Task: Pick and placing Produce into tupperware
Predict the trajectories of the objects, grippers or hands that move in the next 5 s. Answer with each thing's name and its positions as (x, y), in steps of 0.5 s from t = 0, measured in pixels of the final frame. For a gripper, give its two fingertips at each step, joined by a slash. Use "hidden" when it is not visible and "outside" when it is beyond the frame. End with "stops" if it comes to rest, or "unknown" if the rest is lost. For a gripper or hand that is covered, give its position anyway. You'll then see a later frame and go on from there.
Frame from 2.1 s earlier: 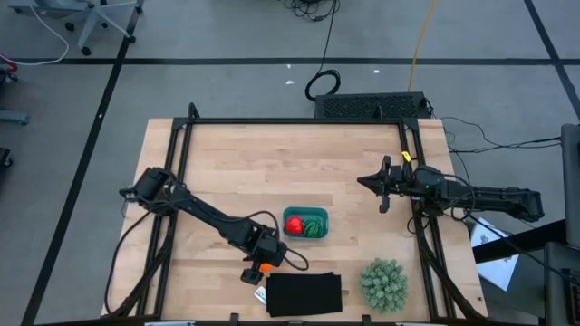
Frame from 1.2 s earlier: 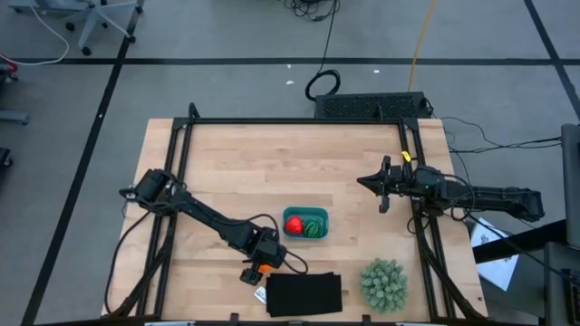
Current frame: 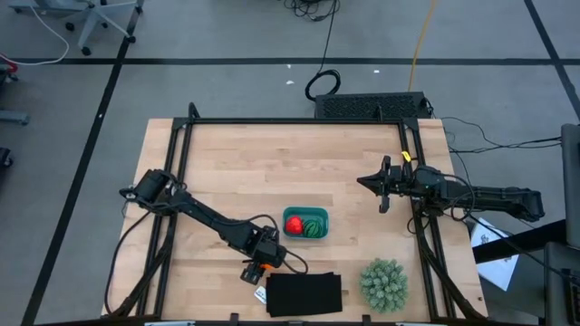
orange toy fruit: (266, 263) (262, 257) (268, 245) (273, 234) stops
robot's left gripper: (270, 257)/(263, 272) (267, 251)/(260, 266) (270, 234)/(262, 251) (269, 230)/(262, 248) (270, 225)/(268, 243) (272, 221)/(268, 244) (276, 219)/(273, 242) (277, 222)/(273, 244) stops

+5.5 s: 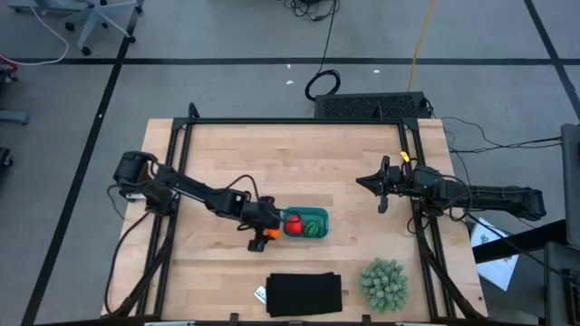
orange toy fruit: (272, 231) (269, 217) (262, 196) (257, 185) (260, 197) (252, 201) (243, 201) stops
robot's left gripper: (279, 224)/(275, 239) (275, 210)/(272, 226) (272, 190)/(269, 207) (264, 176)/(261, 194) (254, 169)/(252, 187) (251, 169)/(249, 187) (251, 170)/(249, 188) (251, 169)/(249, 188) (251, 170)/(249, 188) (251, 170)/(249, 188) (246, 166)/(246, 179)

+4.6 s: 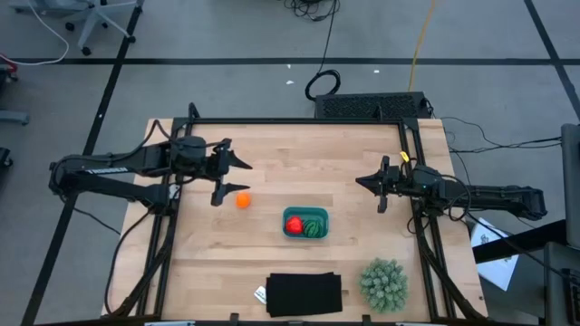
robot's left gripper: (252, 169)/(250, 187) (245, 168)/(245, 177) (243, 171)/(243, 172) (242, 176)/(242, 176) (240, 183)/(241, 186) (239, 183)/(240, 200) (238, 180)/(240, 203) (242, 187)/(243, 209) stops

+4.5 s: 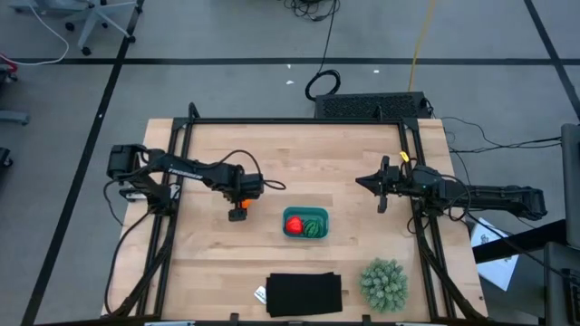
orange toy fruit: (242, 200) (242, 200) (243, 199) (243, 198) (242, 193) (240, 186) (239, 179) (237, 176) (235, 174) (235, 174) (241, 172)
robot's left gripper: (243, 190)/(243, 211) (243, 190)/(243, 209) (243, 193)/(243, 205) (242, 193)/(242, 205) (244, 189)/(243, 202) (243, 180)/(242, 194) (243, 173)/(241, 187) (240, 169)/(238, 184) stops

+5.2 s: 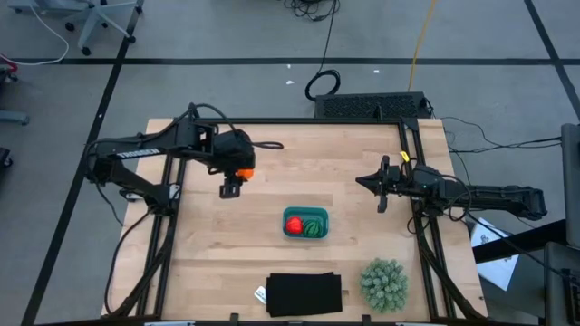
orange toy fruit: (245, 171) (266, 182) (282, 188) (298, 194) (309, 204) (314, 213) (319, 213) (316, 215) (313, 217) (310, 222) (310, 223)
robot's left gripper: (247, 164)/(247, 179) (268, 176)/(266, 191) (291, 181)/(288, 196) (307, 186)/(302, 201) (314, 197)/(307, 211) (319, 212)/(310, 225) (328, 207)/(321, 220) (324, 210)/(315, 222) (322, 212)/(311, 222) (320, 216)/(309, 226) (311, 228)/(301, 238)

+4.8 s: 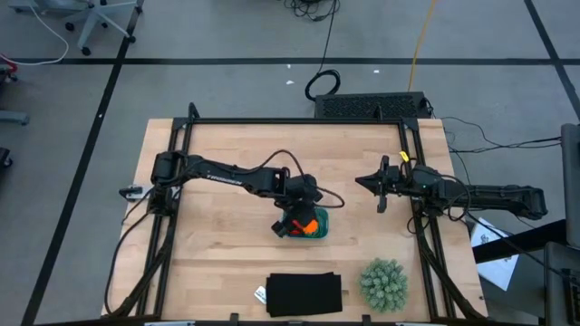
orange toy fruit: (309, 225) (311, 220) (314, 216) (307, 218) (306, 218) (306, 217) (306, 217) (306, 217) (306, 216) (305, 213) (305, 209)
red toy fruit: (295, 225) (295, 225) (295, 225) (294, 225) (294, 225) (292, 224) (292, 224) (292, 224) (292, 222) (291, 218) (290, 214)
robot's left gripper: (315, 222)/(304, 232) (315, 221)/(305, 232) (320, 213)/(310, 224) (313, 216)/(303, 227) (312, 216)/(302, 226) (311, 214)/(302, 225) (311, 215)/(302, 225) (311, 215)/(302, 225) (309, 213)/(298, 226) (311, 210)/(299, 224) (311, 203)/(300, 218)

